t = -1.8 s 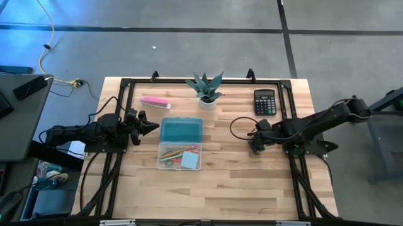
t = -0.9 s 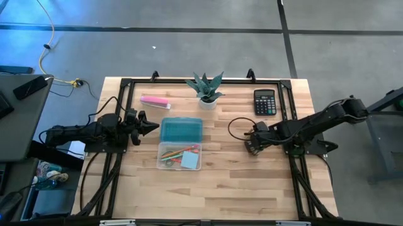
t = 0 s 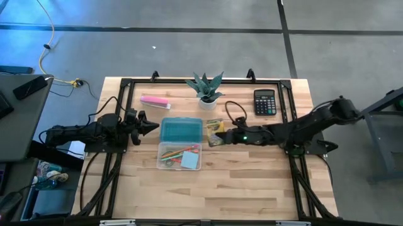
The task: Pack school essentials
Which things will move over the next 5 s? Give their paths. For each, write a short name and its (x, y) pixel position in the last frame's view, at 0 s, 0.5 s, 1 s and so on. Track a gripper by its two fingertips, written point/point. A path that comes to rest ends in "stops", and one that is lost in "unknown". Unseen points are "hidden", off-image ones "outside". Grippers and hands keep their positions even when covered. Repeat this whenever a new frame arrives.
yellow crayon box: (215, 132) (190, 136) (181, 136) (176, 135) (175, 134) (174, 133) (174, 133) (174, 134) (174, 135) (174, 134) (174, 131)
robot's left gripper: (159, 126)/(159, 126) (159, 125)/(159, 125) (160, 124)/(159, 128) (159, 126)/(156, 129) (162, 130)/(158, 131) (164, 129)/(161, 131) (168, 129)/(165, 131) (172, 130)/(171, 132) (172, 132)/(171, 132) (172, 131)/(171, 132) (172, 128)/(171, 128)
robot's right gripper: (216, 134)/(217, 134) (190, 137)/(191, 137) (178, 137)/(179, 136) (177, 138)/(178, 137) (176, 136)/(177, 135) (175, 134)/(176, 133) (175, 134)/(176, 134) (175, 135)/(176, 135) (175, 136)/(176, 135) (174, 132)/(178, 130) (180, 119)/(183, 115)

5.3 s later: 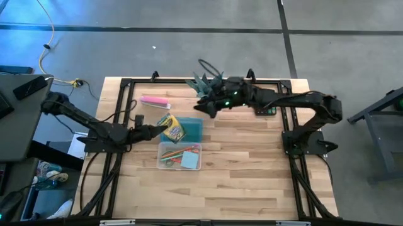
yellow crayon box: (172, 128) (172, 129) (180, 140) (183, 150) (186, 155) (188, 155) (189, 153) (191, 152) (191, 151) (191, 149) (189, 142)
robot's left gripper: (168, 127)/(168, 127) (168, 128)/(169, 128) (175, 141)/(176, 140) (177, 149)/(178, 149) (181, 155)/(182, 155) (182, 157)/(183, 158) (184, 152)/(185, 154) (187, 149)/(188, 150) (187, 147)/(188, 149) (187, 146)/(190, 151) (182, 143)/(186, 149)
robot's right gripper: (193, 108)/(196, 104) (205, 96)/(208, 91) (208, 102)/(212, 96) (205, 129)/(206, 121) (198, 148)/(198, 141) (192, 151)/(191, 144) (193, 152)/(192, 146) (193, 151)/(192, 147) (193, 149)/(192, 147) (192, 147)/(192, 145) (192, 143)/(192, 142)

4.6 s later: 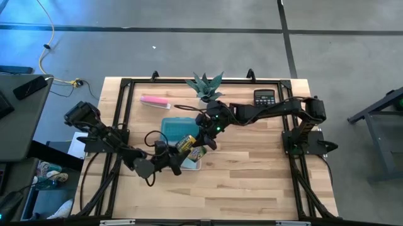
yellow crayon box: (191, 149) (189, 141) (186, 134) (183, 127) (186, 125) (191, 124) (199, 118) (205, 113) (206, 114) (206, 114) (206, 123)
clear pencil case with teal lid: (180, 144) (180, 144) (180, 144) (180, 144) (180, 144) (182, 144) (189, 145) (195, 146) (195, 146) (198, 147) (203, 147)
robot's left gripper: (186, 146)/(190, 151) (181, 143)/(185, 149) (170, 143)/(173, 149) (154, 146)/(158, 151) (148, 146)/(154, 150) (149, 142)/(156, 145) (161, 143)/(169, 145) (168, 148)/(174, 150) (161, 147)/(168, 150) (168, 156)/(174, 159) (171, 157)/(177, 160)
robot's right gripper: (192, 146)/(192, 144) (192, 143)/(192, 142) (192, 135)/(192, 134) (186, 125)/(186, 124) (189, 124)/(190, 122) (190, 124)/(191, 123) (201, 114)/(202, 113) (205, 111)/(206, 110) (206, 113)/(207, 111) (206, 113)/(207, 112) (207, 117)/(208, 115)

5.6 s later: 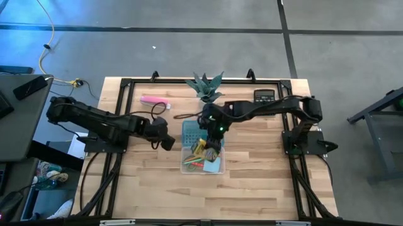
yellow crayon box: (205, 149) (207, 162) stops
robot's left gripper: (165, 137)/(171, 141) (166, 132)/(171, 137) (166, 131)/(171, 136) (167, 131)/(171, 137) (166, 135)/(169, 142) (165, 137)/(167, 144) (163, 144)/(167, 150) (161, 153)/(166, 157) (165, 163)/(172, 165) (172, 168)/(178, 170) (175, 169)/(181, 171)
robot's right gripper: (205, 148)/(205, 146) (207, 161)/(207, 159) (206, 162)/(206, 159) (204, 157)/(205, 152) (202, 152)/(204, 147) (210, 124)/(214, 120) (232, 99)/(237, 94) (226, 113)/(229, 109) (223, 116)/(226, 114) (224, 117)/(227, 115) (220, 121)/(224, 119)

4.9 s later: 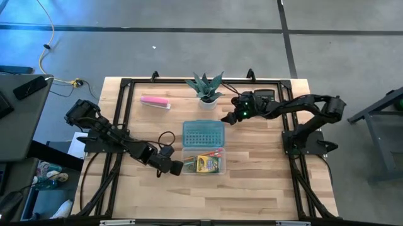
clear pencil case with teal lid: (203, 148) (204, 148) (204, 151) (204, 151) (203, 151) (203, 152) (203, 153) (203, 156) (204, 161) stops
robot's left gripper: (175, 169)/(181, 171) (175, 168)/(181, 170) (175, 170)/(181, 172) (174, 180)/(180, 182) (182, 183)/(187, 184) (183, 179)/(188, 180) (183, 177)/(189, 178) (185, 175)/(190, 175) (186, 174)/(191, 174) (180, 171)/(185, 172) (186, 153)/(191, 156)
robot's right gripper: (221, 120)/(225, 118) (217, 125)/(220, 124) (217, 128)/(220, 127) (217, 128)/(220, 127) (217, 127)/(219, 126) (217, 129)/(219, 129) (217, 131)/(217, 131) (216, 140)/(215, 140) (218, 147)/(216, 147) (218, 148)/(216, 147) (212, 154)/(210, 153)

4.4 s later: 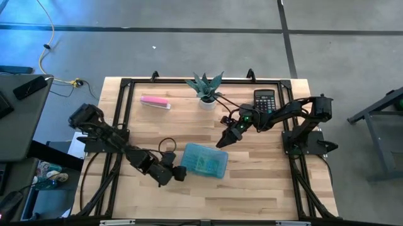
robot's left gripper: (181, 173)/(187, 174) (185, 154)/(189, 157) (187, 156)/(189, 159) (189, 153)/(189, 153) (191, 153)/(191, 153) (189, 154)/(189, 154) (188, 154)/(188, 154) (189, 154)/(189, 154) (185, 148)/(185, 148) (179, 129)/(179, 129) (163, 125)/(163, 125)
robot's right gripper: (218, 147)/(216, 147) (213, 153)/(211, 152) (207, 157)/(207, 157) (217, 159)/(217, 159) (221, 160)/(221, 160) (223, 163)/(223, 163) (223, 156)/(223, 156) (223, 155)/(223, 155) (223, 148)/(223, 148) (217, 137)/(217, 137) (210, 127)/(210, 127)

